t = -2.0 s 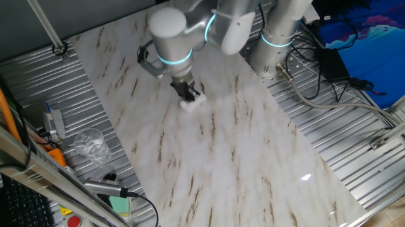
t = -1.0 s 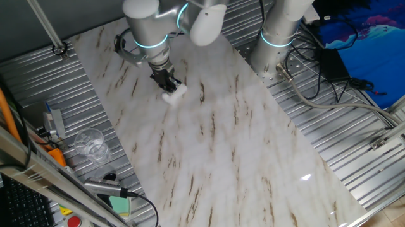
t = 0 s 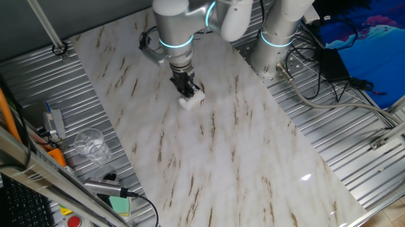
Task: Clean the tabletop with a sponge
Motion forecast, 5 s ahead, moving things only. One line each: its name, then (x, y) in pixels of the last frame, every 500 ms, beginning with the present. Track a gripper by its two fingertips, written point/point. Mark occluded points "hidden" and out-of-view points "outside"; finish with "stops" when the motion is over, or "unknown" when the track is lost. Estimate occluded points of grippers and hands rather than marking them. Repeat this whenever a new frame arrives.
white sponge: (192, 100) (198, 102) (195, 106) (186, 107) (175, 103) (167, 93) (168, 88) (173, 97) (178, 105) stops
gripper: (190, 100)/(189, 100) (194, 102)/(193, 102) (189, 109)/(188, 109) (180, 110)/(179, 110) (165, 101)/(165, 101) (162, 89)/(162, 89) (164, 93)/(164, 93) (174, 103)/(174, 103) (177, 108)/(177, 108) (164, 105)/(164, 105) (175, 109)/(174, 109)

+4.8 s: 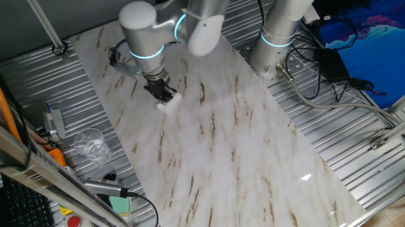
white sponge: (170, 103) (183, 106) (190, 108) stops
gripper: (165, 104)/(165, 103) (182, 109)/(181, 109) (187, 110)/(187, 110) (189, 106)/(180, 102) (182, 98)/(161, 90) (171, 98)/(156, 94) (166, 96)/(162, 95) (164, 96)/(164, 96) (153, 89)/(153, 89) (136, 80)/(136, 80) (135, 79)/(135, 79)

